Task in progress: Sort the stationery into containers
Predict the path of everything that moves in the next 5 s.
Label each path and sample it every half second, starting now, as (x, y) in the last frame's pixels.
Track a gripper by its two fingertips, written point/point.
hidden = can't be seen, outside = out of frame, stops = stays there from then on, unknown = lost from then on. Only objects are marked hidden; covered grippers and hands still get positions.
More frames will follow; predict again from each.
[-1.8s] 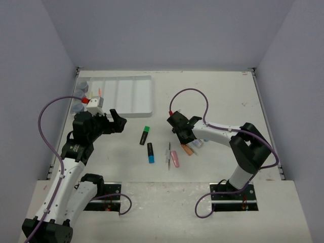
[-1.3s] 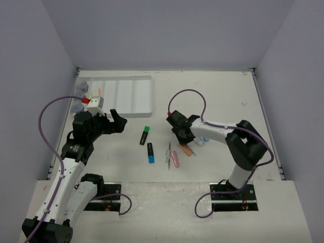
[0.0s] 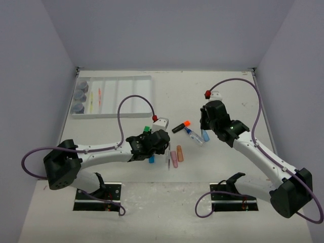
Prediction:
thin green pen: (201, 124) (199, 124) (199, 124) (194, 125) (188, 127) (174, 137) (168, 141) (169, 138) (169, 136) (168, 133) (167, 129)
clear pen cap: (167, 152) (167, 152) hidden hidden hidden (165, 114) (167, 115) (169, 117) (169, 117) (168, 116) (166, 115)
robot's left gripper: (159, 144)/(164, 145) (163, 146)/(167, 147) (165, 148)/(168, 149) (164, 150)/(167, 150) (164, 148)/(164, 148) (158, 105)/(158, 105) (167, 113)/(167, 113) (169, 115)/(169, 115) (170, 116)/(170, 116) (171, 118)/(171, 118) (168, 114)/(168, 114)
robot's right gripper: (202, 120)/(202, 120) (200, 121)/(200, 121) (199, 122)/(199, 122) (198, 122)/(199, 122) (195, 122)/(195, 122) (169, 142)/(169, 142) (168, 138)/(168, 138) (169, 137)/(169, 136) (169, 136)/(169, 136) (170, 135)/(170, 135) (168, 127)/(168, 127)

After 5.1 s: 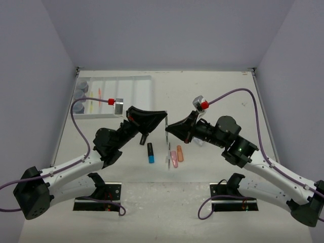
thin green pen: (167, 129) (165, 124) (165, 126) (165, 129) (165, 128) (164, 126) (162, 124) (163, 120) (167, 114) (167, 115) (165, 119)
clear pen cap: (166, 115) (164, 111) (164, 114) (164, 116) (163, 115) (161, 113) (160, 112) (162, 107) (169, 101) (169, 102) (167, 106)
robot's left gripper: (167, 113)/(167, 114) (169, 117)/(170, 117) (168, 116)/(171, 124) (163, 103)/(169, 112) (169, 110)/(169, 111) (166, 108)/(166, 108) (163, 104)/(163, 104) (165, 106)/(166, 107) (167, 111)/(168, 111) (169, 109)/(173, 113) (161, 107)/(166, 114)
robot's right gripper: (167, 126)/(167, 126) (165, 124)/(165, 123) (157, 130)/(158, 129) (158, 134)/(158, 133) (158, 133)/(158, 132) (156, 128)/(157, 127) (154, 124)/(154, 124) (155, 126)/(155, 125) (159, 116)/(159, 115) (160, 118)/(161, 117) (158, 122)/(159, 121)

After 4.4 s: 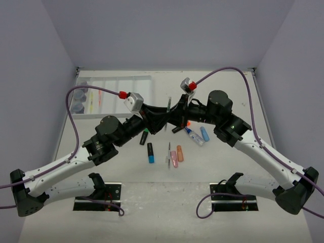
thin green pen: (168, 114) (166, 118) (165, 121) hidden hidden hidden (98, 97) stops
clear pen cap: (170, 101) (167, 105) (166, 108) hidden hidden hidden (98, 90) stops
robot's left gripper: (169, 109)/(173, 112) (163, 108)/(169, 114) (165, 108)/(169, 112) (169, 102)/(169, 102) (122, 64)/(122, 64) (83, 72)/(84, 72) (83, 81)/(97, 80) (76, 67)/(91, 57) (106, 109)/(122, 106) (104, 117)/(121, 116) (105, 117)/(122, 116)
robot's right gripper: (160, 117)/(160, 117) (159, 121)/(159, 120) (157, 126)/(158, 125) (155, 130)/(160, 116) (175, 114)/(191, 109) (174, 114)/(190, 110) (174, 115)/(189, 110) (172, 115)/(186, 115) (166, 141)/(170, 141) (168, 152)/(171, 152) (167, 153)/(170, 153)

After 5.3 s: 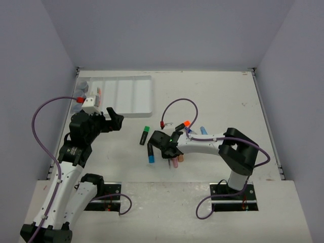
thin purple pen: (169, 155) (168, 155) (167, 152) (170, 150) (183, 134) (191, 131) stops
clear pen cap: (167, 159) (125, 172) (113, 176) (113, 176) (113, 176) (113, 176) (113, 176) (113, 176) (113, 176) (113, 176) hidden
robot's left gripper: (106, 117)/(122, 116) (106, 117)/(122, 117) (95, 127)/(112, 119) (95, 134)/(109, 121) (102, 149)/(116, 135) (107, 166)/(124, 157) (110, 171)/(125, 163) (109, 173)/(123, 165) (110, 170)/(121, 162) (116, 170)/(125, 164) (119, 181)/(128, 175)
robot's right gripper: (167, 154)/(170, 154) (167, 154)/(169, 154) (167, 151)/(168, 151) (167, 144)/(168, 144) (184, 129)/(185, 129) (191, 130)/(192, 130) stops

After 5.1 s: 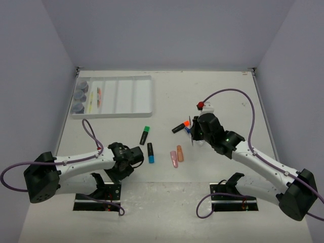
thin purple pen: (191, 131) (189, 132) (189, 131) (190, 131) (191, 131) (191, 131) (191, 131) (191, 131) (190, 131) (178, 138) (164, 146)
robot's left gripper: (118, 182)/(126, 175) (113, 175)/(121, 167) (112, 174)/(119, 167) (112, 178)/(118, 171) (115, 174)/(116, 173) (122, 165)/(122, 165) (116, 174)/(116, 174) (115, 171)/(115, 171) (119, 165)/(119, 165) (119, 125)/(119, 125) (97, 127)/(97, 127)
robot's right gripper: (191, 130)/(192, 130) (189, 131)/(190, 130) (189, 131)/(190, 131) (190, 130)/(191, 130) (191, 130)/(192, 130) (190, 130)/(191, 130) (190, 130)/(191, 130) (190, 130)/(191, 130) (190, 130)/(191, 130) (180, 139)/(180, 138) (162, 148)/(163, 148)

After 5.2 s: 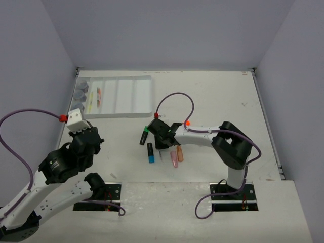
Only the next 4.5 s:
thin purple pen: (159, 148) (161, 148) (166, 147) (168, 147) (168, 147) (167, 147) (166, 147) stops
robot's left gripper: (95, 127)/(95, 127) (94, 126)/(97, 125) (80, 130)/(99, 122) (72, 133)/(89, 123) (72, 133)/(89, 123) (72, 133)/(89, 123) (73, 133)/(90, 123) (98, 125)/(118, 121) (145, 133)/(162, 135) (156, 138)/(167, 139)
robot's right gripper: (159, 147)/(160, 147) (157, 147)/(164, 146) (135, 151)/(139, 149) (115, 172)/(119, 167) (112, 177)/(115, 172) (112, 176)/(115, 172) (119, 172)/(119, 172) (157, 142)/(157, 142) (205, 124)/(205, 124) (204, 127)/(204, 127)

